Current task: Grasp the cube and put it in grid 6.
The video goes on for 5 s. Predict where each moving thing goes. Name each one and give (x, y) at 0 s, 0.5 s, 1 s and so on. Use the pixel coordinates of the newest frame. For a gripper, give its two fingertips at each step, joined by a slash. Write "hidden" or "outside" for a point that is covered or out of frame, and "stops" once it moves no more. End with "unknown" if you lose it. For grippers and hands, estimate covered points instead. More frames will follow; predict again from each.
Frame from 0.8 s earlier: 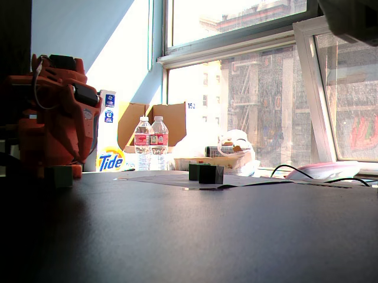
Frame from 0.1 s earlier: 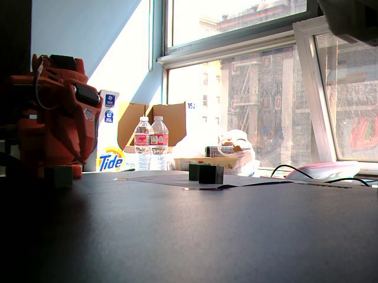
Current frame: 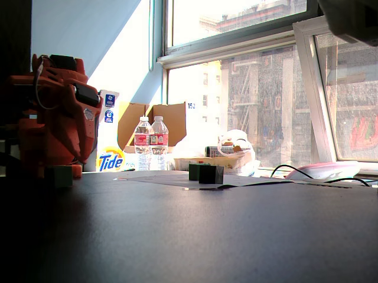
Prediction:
dark green cube: (58, 177) (58, 177) (58, 177) (58, 177) (58, 177) (58, 177) (56, 177) (69, 158) (117, 142) (156, 149) (165, 164)
orange robot gripper: (83, 163)/(86, 159) (83, 163)/(86, 159) (84, 163)/(87, 159) (81, 162)/(86, 157) (52, 155)/(69, 152) (42, 162)/(69, 153) (44, 174)/(68, 169) (59, 162)/(80, 159) (108, 147)/(129, 143) (147, 155)/(168, 149) (156, 169)/(176, 164)

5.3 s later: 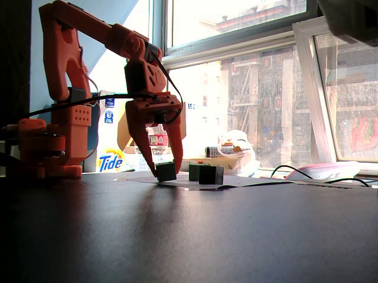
orange robot gripper: (156, 176)/(177, 173) (134, 146)/(152, 136) (112, 115)/(127, 100) (86, 137)/(89, 133) (81, 169)/(83, 165) (80, 166)/(83, 162) stops

